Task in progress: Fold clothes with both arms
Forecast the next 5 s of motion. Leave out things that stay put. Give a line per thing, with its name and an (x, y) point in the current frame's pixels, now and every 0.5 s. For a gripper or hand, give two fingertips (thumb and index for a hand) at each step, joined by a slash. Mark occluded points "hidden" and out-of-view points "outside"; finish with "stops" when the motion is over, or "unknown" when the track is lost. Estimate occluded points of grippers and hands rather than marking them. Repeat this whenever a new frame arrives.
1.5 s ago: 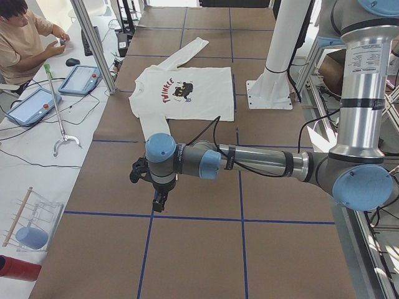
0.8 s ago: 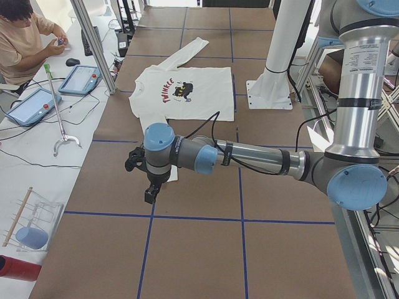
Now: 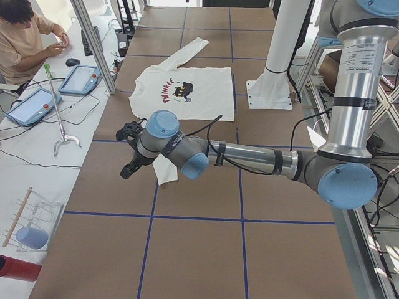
robot's right gripper: (187, 2)/outside (194, 15)/(192, 11) (197, 30)/(196, 26) (198, 36)/(198, 32) (199, 39)/(198, 35) (197, 39)/(197, 38) (196, 38)/(196, 38) (193, 32)/(193, 32) (178, 30)/(178, 30) (161, 44)/(161, 44) (158, 80)/(159, 80)

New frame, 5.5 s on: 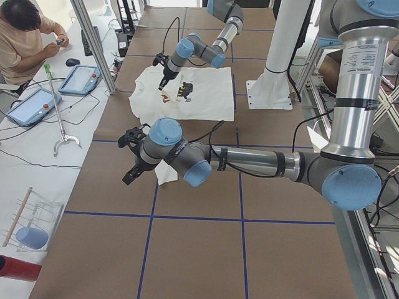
robot's left gripper: (129, 181)/(145, 166) (126, 175)/(143, 160) (144, 153)/(159, 141) (158, 165)/(171, 155) (153, 178)/(165, 170) (147, 183)/(157, 175) (149, 187)/(159, 179) (152, 186)/(161, 178) stops
robot's right gripper: (159, 90)/(160, 89) (153, 89)/(160, 81) (151, 67)/(156, 58) (161, 44)/(163, 36) (167, 32)/(167, 26) stops

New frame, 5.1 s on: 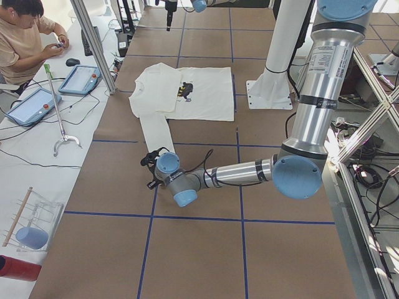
white long-sleeve printed shirt: (179, 101) (179, 101) (179, 101) (179, 100) (180, 97) (181, 94) stops
robot's left gripper: (154, 185)/(163, 178) (156, 184)/(164, 178) (160, 180)/(161, 179) (159, 169)/(159, 169) (155, 129)/(155, 129) (168, 78)/(168, 78) (178, 55)/(178, 55) (176, 62)/(176, 62) (177, 61)/(177, 56) (181, 64)/(183, 54) (190, 77)/(194, 65)
robot's right gripper: (168, 31)/(169, 25) (168, 31)/(169, 24) (169, 31)/(169, 25) (169, 31)/(169, 25) (169, 30)/(170, 23) (170, 19)/(169, 13) (171, 13)/(170, 7) (171, 13)/(170, 7) (171, 13)/(170, 7) (173, 15)/(172, 9) (185, 23)/(186, 18)

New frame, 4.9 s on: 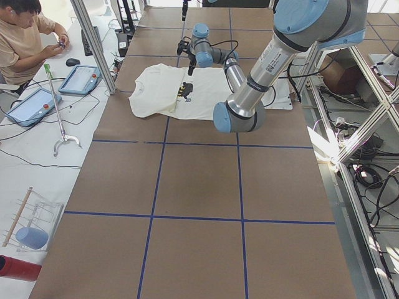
robot's left gripper: (189, 75)/(193, 64) (194, 89)/(198, 78) (202, 106)/(205, 94) (216, 116)/(217, 108) (223, 120)/(224, 113) (230, 122)/(231, 115) (234, 122)/(234, 117) (233, 120)/(233, 114) (232, 120)/(232, 115) (232, 121)/(232, 116) (232, 119)/(232, 118)
robot's right gripper: (183, 21)/(184, 16) (200, 41)/(202, 36) (220, 49)/(222, 44) stops

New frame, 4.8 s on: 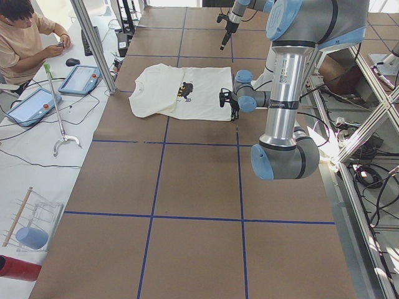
robot's left gripper: (232, 121)/(232, 117) (232, 119)/(232, 119) (229, 117)/(229, 117) (226, 115)/(226, 115) (225, 115)/(225, 115) (224, 115)/(224, 114) (224, 114)/(224, 114) (224, 114)/(224, 114) (224, 115)/(224, 115) (224, 115)/(224, 115) (226, 109)/(226, 109)
robot's right gripper: (221, 50)/(224, 45) (221, 50)/(224, 45) (221, 50)/(224, 45) (220, 51)/(223, 47) (218, 58)/(220, 54) (222, 64)/(224, 60) (226, 67)/(227, 64) (228, 68)/(229, 65) (229, 68)/(229, 66) (229, 67)/(229, 67) (231, 60)/(231, 60)

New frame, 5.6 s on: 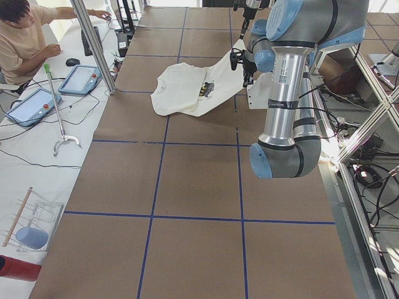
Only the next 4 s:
white long-sleeve printed shirt: (199, 86) (195, 86) (190, 87) (185, 88) (183, 89) stops
small handheld device: (57, 48) (57, 48) (56, 48) (55, 48) (55, 46) (55, 45) (61, 37) (67, 29) (67, 29)
hand on the left: (57, 45)/(60, 48) (57, 45)/(60, 48) (57, 45)/(60, 48) (56, 44)/(60, 48) (56, 43)/(60, 46) (57, 41)/(60, 45) (62, 34)/(65, 37) (67, 26)/(70, 29) (67, 26)/(70, 29)
hand on the right: (104, 18)/(111, 16) (100, 17)/(108, 14) (89, 22)/(96, 19) (62, 36)/(68, 36) (48, 43)/(52, 44) (49, 41)/(54, 42) outside outside outside
robot's left gripper: (244, 87)/(244, 87) (224, 79)/(224, 79) (185, 83)/(185, 83) (163, 96)/(163, 96) (154, 107)/(154, 107) (155, 110)/(156, 108) (176, 112)/(182, 100) (196, 114)/(198, 105) (198, 117)/(200, 110)
robot's right gripper: (241, 39)/(241, 39) (225, 31)/(225, 31) (197, 32)/(197, 32) (178, 51)/(178, 51) (173, 60)/(173, 60) (173, 60)/(173, 59) (172, 59)/(174, 53) stops

